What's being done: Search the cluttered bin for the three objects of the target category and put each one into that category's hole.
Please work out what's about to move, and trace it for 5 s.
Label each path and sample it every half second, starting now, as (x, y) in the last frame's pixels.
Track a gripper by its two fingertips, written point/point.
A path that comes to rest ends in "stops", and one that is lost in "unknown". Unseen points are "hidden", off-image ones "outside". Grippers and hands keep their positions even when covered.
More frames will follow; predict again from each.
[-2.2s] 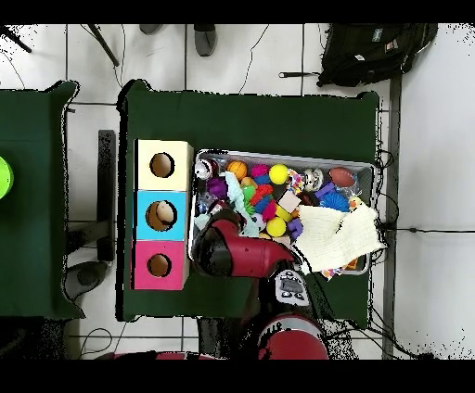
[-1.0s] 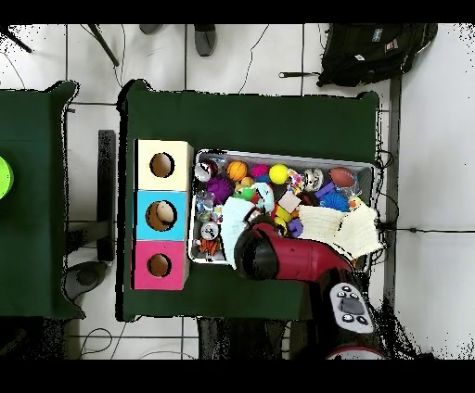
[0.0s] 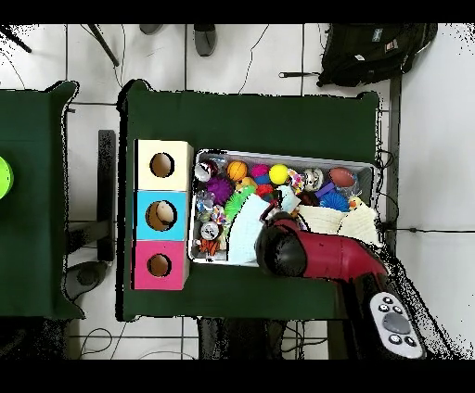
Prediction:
light blue cloth: (261, 225) (283, 225) (305, 231) (309, 231) (307, 228) stops
robot gripper: (274, 201)/(280, 205) (301, 202)/(307, 207) (327, 222)/(332, 226) (327, 228)/(344, 240) (325, 234)/(342, 248) (308, 230)/(325, 245) (276, 221)/(292, 237) (255, 216)/(269, 232) (248, 214)/(263, 230) (235, 214)/(249, 230) (215, 212)/(229, 228)

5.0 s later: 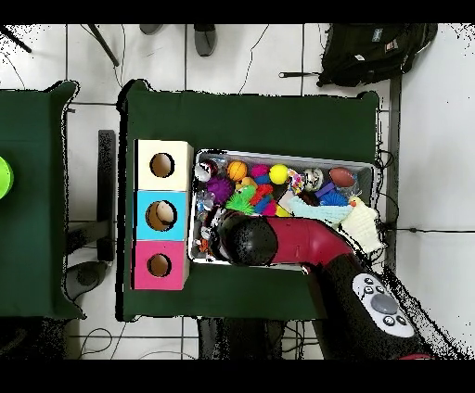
robot gripper: (215, 212)/(229, 228) (204, 211)/(219, 227) (200, 212)/(216, 227) (205, 215)/(221, 230) (209, 216)/(226, 231) (199, 209)/(217, 222) (199, 200)/(218, 212) (202, 193)/(221, 205) (207, 190)/(226, 202) stops

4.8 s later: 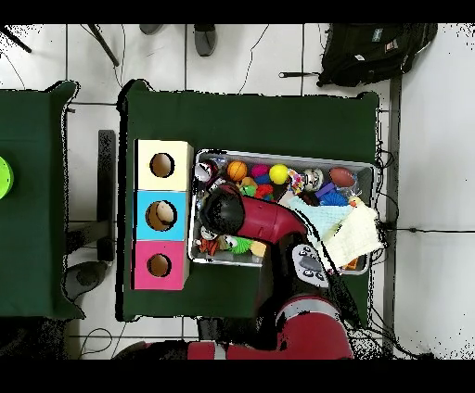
robot gripper: (211, 188)/(229, 200) (208, 186)/(226, 199) (207, 181)/(224, 195) (205, 176)/(222, 190) (202, 179)/(219, 193) (197, 188)/(215, 203) (195, 195)/(212, 209) (198, 200)/(215, 214) (201, 203)/(218, 217) stops

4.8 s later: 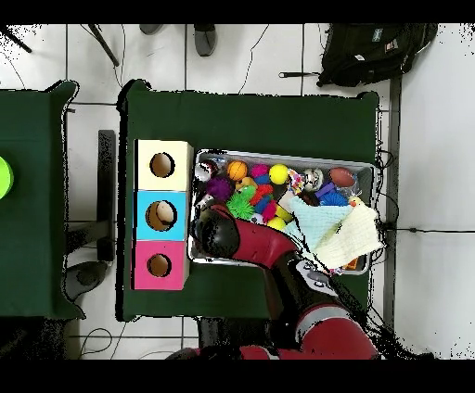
purple spiky ball: (217, 188) (217, 191) (217, 191) (217, 191) (214, 196) (211, 201) (211, 202) (210, 203) hidden hidden hidden
crushed clear plastic bottle: (204, 205) (204, 208) (204, 208) (204, 208) hidden hidden hidden (208, 237) (210, 237) (210, 235) (209, 231)
robot gripper: (200, 204)/(217, 218) (201, 204)/(217, 218) (201, 204)/(217, 217) (205, 205)/(214, 212) (203, 211)/(210, 217) (200, 216)/(208, 222) (202, 219)/(209, 225) (205, 225)/(212, 230) stops

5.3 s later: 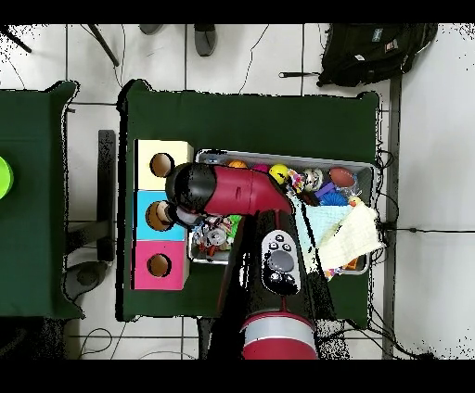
purple spiky ball: (217, 221) (218, 220) (218, 219) (219, 217) (219, 215) (223, 211) hidden hidden hidden hidden hidden
crushed clear plastic bottle: (209, 228) (209, 227) (209, 226) (210, 224) (211, 222) (216, 221) (236, 219) (260, 220) (267, 219) (263, 217) (267, 203)
robot gripper: (207, 221)/(215, 227) (207, 220)/(215, 226) (207, 218)/(215, 224) (207, 216)/(215, 222) (208, 214)/(216, 220) (213, 212)/(221, 218) (231, 210)/(239, 216) (254, 211)/(262, 217) (260, 211)/(267, 217) (257, 208)/(264, 214) (258, 196)/(266, 202)

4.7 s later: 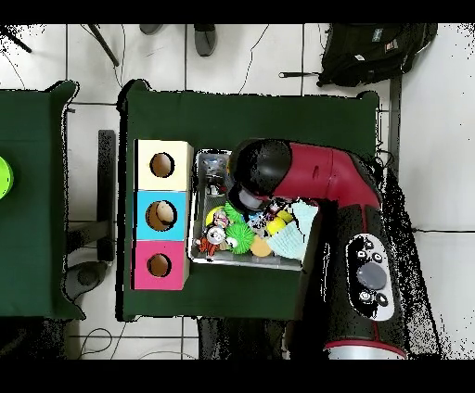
purple spiky ball: hidden hidden (246, 175) (243, 174) (238, 171) (240, 167) (247, 169) (251, 179) (243, 189) (238, 195) hidden
crushed clear plastic bottle: (262, 215) (270, 195) (269, 182) (267, 176) (265, 174) (267, 172) (272, 174) (276, 184) (271, 196) (267, 209) (269, 221)
robot gripper: (255, 207)/(263, 213) (260, 189)/(267, 195) (255, 176)/(263, 182) (250, 170)/(257, 176) (247, 168)/(254, 174) (249, 165)/(256, 171) (255, 167)/(262, 173) (259, 178)/(266, 184) (252, 188)/(260, 194) (248, 201)/(256, 207) (251, 217)/(259, 222)

